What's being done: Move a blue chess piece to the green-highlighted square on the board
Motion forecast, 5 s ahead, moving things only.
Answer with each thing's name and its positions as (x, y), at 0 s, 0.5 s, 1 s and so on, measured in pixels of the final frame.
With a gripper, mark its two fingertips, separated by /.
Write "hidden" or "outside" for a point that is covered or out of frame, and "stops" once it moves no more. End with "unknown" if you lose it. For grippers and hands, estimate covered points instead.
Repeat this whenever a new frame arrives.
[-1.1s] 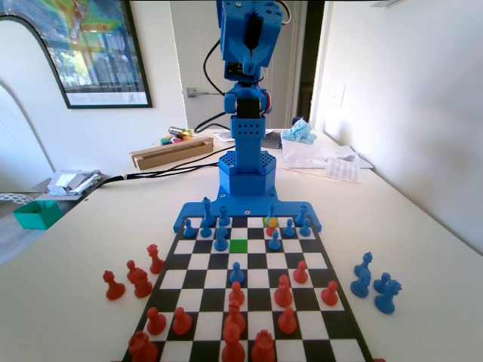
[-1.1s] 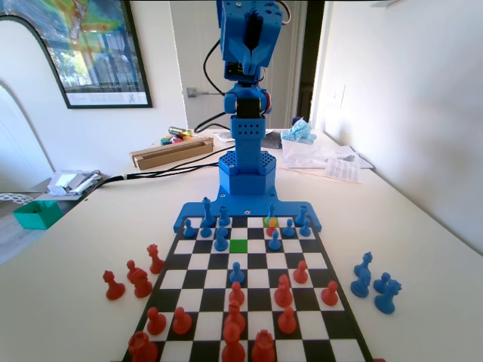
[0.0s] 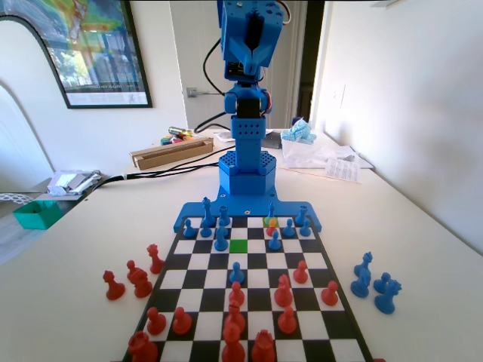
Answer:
gripper: (244, 88)/(244, 88) (244, 90)/(244, 90) (244, 88)/(244, 88) (241, 163)/(241, 163) (255, 192)/(255, 192) (261, 205)/(268, 208) (262, 213)/(270, 217) (264, 218)/(273, 222) (266, 222)/(275, 226) (267, 222)/(275, 226) (267, 222)/(269, 223)

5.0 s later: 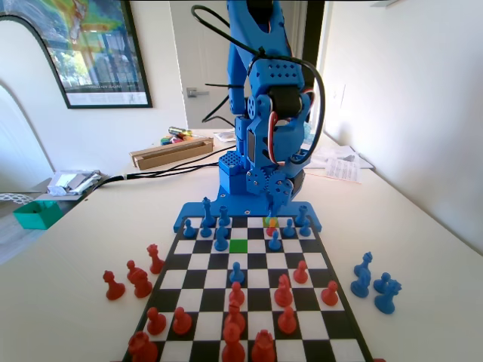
blue chess bishop: (272, 215) (270, 211) (261, 210) (245, 223) (239, 238) stops
gripper: (267, 222)/(269, 223) (266, 220)/(268, 220) (256, 212)/(258, 213) (241, 232)/(243, 233) (238, 244)/(239, 246) (236, 244)/(242, 249) (236, 241)/(247, 249) (245, 167)/(248, 168) (237, 114)/(237, 114) (242, 103)/(242, 103) (244, 91)/(244, 91)

